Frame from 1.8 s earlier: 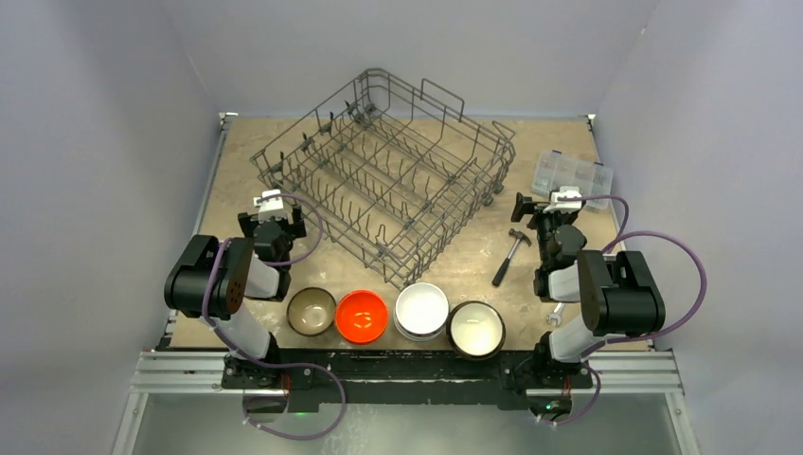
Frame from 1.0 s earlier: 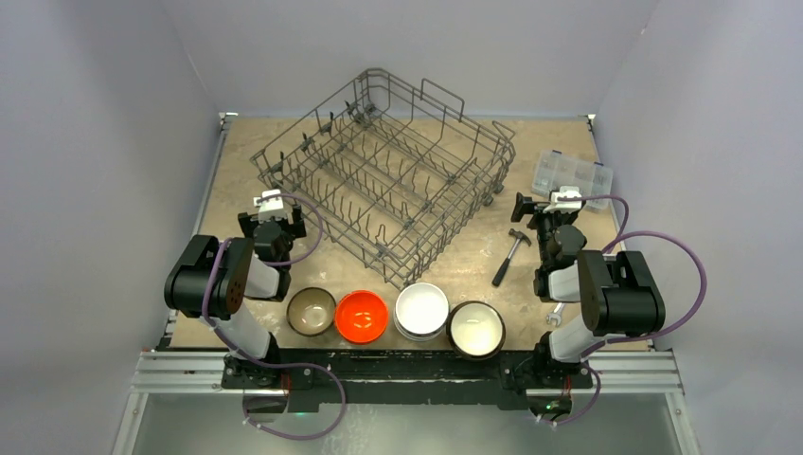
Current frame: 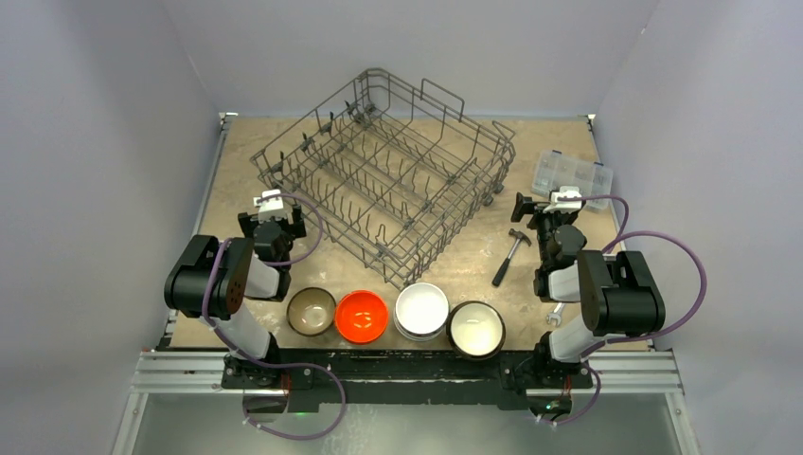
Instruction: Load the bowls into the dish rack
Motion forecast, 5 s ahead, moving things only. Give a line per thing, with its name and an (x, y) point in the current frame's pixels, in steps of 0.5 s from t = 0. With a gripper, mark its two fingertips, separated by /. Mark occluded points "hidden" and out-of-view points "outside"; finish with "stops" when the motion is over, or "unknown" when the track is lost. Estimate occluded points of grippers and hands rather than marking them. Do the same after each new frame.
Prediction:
robot's left gripper: (258, 217)/(294, 211) (257, 217)/(293, 212) (242, 219)/(276, 200) (251, 264)/(278, 235) (263, 281)/(289, 253) (269, 268)/(296, 241) (272, 297)/(298, 267) (277, 308)/(304, 277) (281, 310)/(308, 280) (280, 298)/(301, 282) (280, 306)/(302, 294)
robot's right gripper: (518, 191)/(554, 192) (518, 191)/(554, 192) (518, 191)/(554, 192) (533, 178)/(562, 194) (503, 183)/(530, 192) (487, 177)/(512, 178) (460, 192)/(483, 192) (462, 184)/(473, 184) (471, 177)/(472, 178) (481, 167)/(490, 168) (473, 151)/(495, 149)

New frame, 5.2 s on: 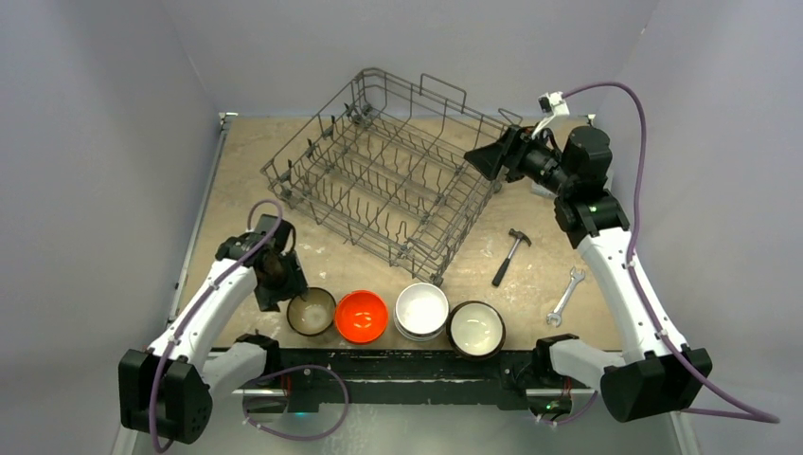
brown bowl: (311, 312) (312, 310) (320, 293) (313, 242) (337, 221) (362, 202) (362, 200) (362, 199) (377, 194) (397, 188) (407, 184)
robot's left gripper: (282, 308)/(305, 298) (293, 317)/(310, 311) (301, 307)/(303, 306) (295, 252)/(298, 251) (336, 212)/(338, 212) (354, 202)/(356, 201) (356, 202)/(358, 202) (358, 200)/(360, 199) (354, 202)/(366, 199) (340, 208)/(366, 198) (304, 217)/(325, 196)
robot's right gripper: (466, 154)/(485, 150) (443, 167)/(459, 159) (429, 182)/(445, 172) (421, 200)/(435, 185) (394, 231)/(402, 212) (373, 229)/(381, 213) (369, 217)/(377, 206) (373, 209)/(381, 198) (376, 212)/(385, 204) (405, 192)/(420, 190) (414, 189)/(431, 185)

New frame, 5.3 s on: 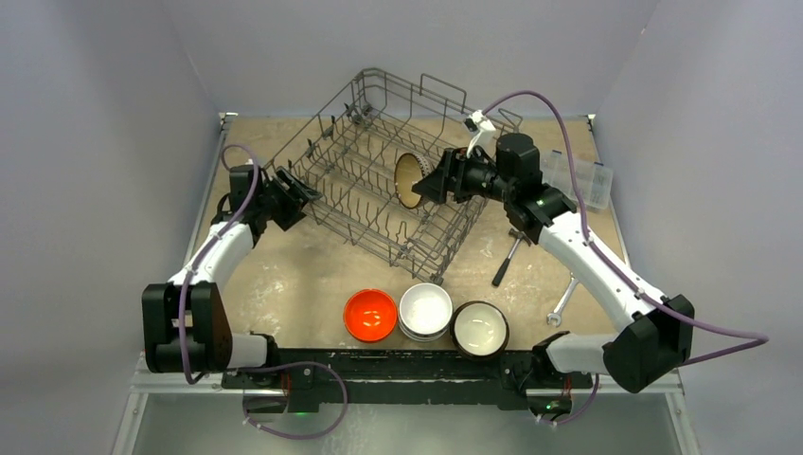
grey wire dish rack: (391, 175) (392, 179) (394, 188) (406, 185) (412, 184) (412, 184) (415, 184) (408, 176) (397, 166) stops
brown bowl: (412, 181) (412, 183) (409, 181) (420, 178) (425, 180) (426, 182) (427, 182) (430, 183) (433, 186) (435, 184) (442, 184)
robot's left gripper: (306, 212)/(320, 194) (314, 196)/(315, 194) (326, 220)/(326, 218) (349, 219)/(350, 216) (292, 218)/(319, 192) (291, 181)/(327, 174) (303, 193)/(312, 191) (310, 218)/(312, 217) (275, 213)/(304, 190) (258, 208)/(293, 190) (257, 216)/(294, 202)
robot's right gripper: (415, 186)/(433, 181) (416, 185)/(434, 180) (411, 185)/(431, 180) (420, 182)/(442, 177) (423, 186)/(445, 181) (424, 188)/(446, 182) (425, 187)/(447, 182) (426, 188)/(448, 182) (430, 191)/(453, 185) (431, 191)/(454, 184) (433, 182)/(459, 176)

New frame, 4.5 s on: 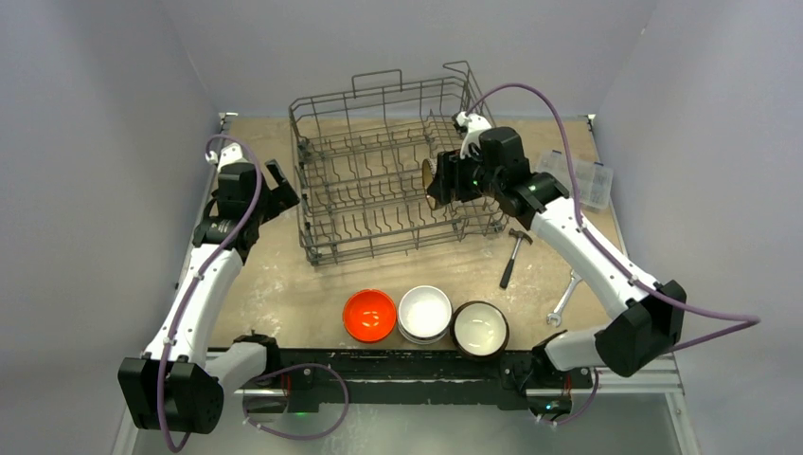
robot's right gripper: (431, 189)/(454, 182) (433, 182)/(459, 176) (428, 184)/(453, 178) (424, 181)/(450, 175) (422, 188)/(447, 181) (421, 190)/(445, 182) (417, 182)/(450, 172) (412, 183)/(445, 172) (415, 197)/(444, 186) (420, 194)/(447, 186) (423, 192)/(448, 187)

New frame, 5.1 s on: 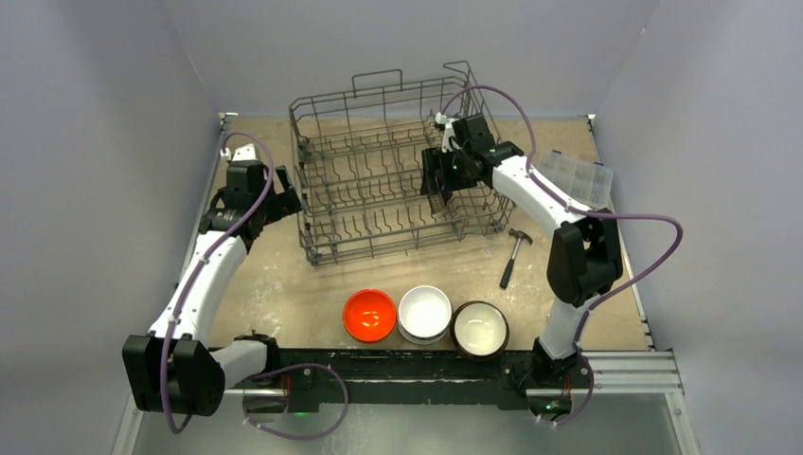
white bowl: (424, 310) (424, 310) (424, 310) (424, 310) (424, 310) (424, 310) (424, 310) (424, 310) (424, 310) (424, 310) (432, 288)
robot's left gripper: (256, 215)/(293, 202) (256, 215)/(293, 202) (256, 215)/(293, 202) (257, 217)/(294, 205) (256, 216)/(294, 205) (289, 184)/(321, 176) (396, 227)/(422, 236) (435, 301)/(456, 326) (437, 323)/(448, 336) (447, 325)/(448, 327) (453, 310)/(454, 312)
robot's right gripper: (423, 193)/(448, 187) (425, 197)/(449, 192) (421, 199)/(451, 192) (428, 168)/(460, 161) (433, 172)/(465, 167) (445, 199)/(476, 192) (432, 216)/(458, 212) (429, 208)/(452, 208) (429, 209)/(452, 209) (430, 212)/(453, 211) (432, 206)/(457, 205)

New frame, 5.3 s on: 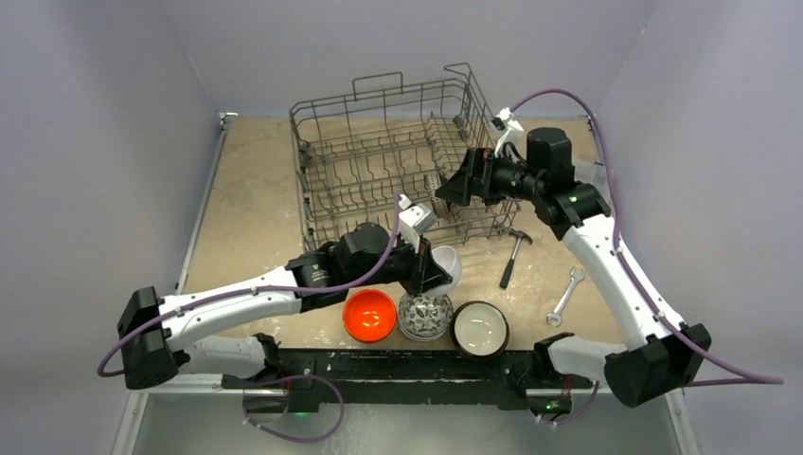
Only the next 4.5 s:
white bowl: (439, 270) (425, 230) (394, 183) (390, 179) (393, 183) (391, 184) (407, 173) (413, 164) (419, 179) (416, 185)
robot's left gripper: (451, 278)/(452, 279) (434, 232)/(435, 233) (403, 182)/(404, 182) (398, 184)/(399, 184) (402, 190)/(403, 191) (402, 196)/(403, 197) (379, 182)/(409, 195) (293, 178)/(330, 173) (267, 198)/(306, 193) (268, 200)/(308, 196)
robot's right gripper: (437, 191)/(463, 188) (441, 182)/(467, 179) (426, 180)/(443, 182) (394, 177)/(408, 184) (389, 177)/(403, 186) (390, 185)/(400, 191) (407, 171)/(421, 175) (404, 163)/(424, 163) (409, 176)/(432, 173) (400, 186)/(422, 181)

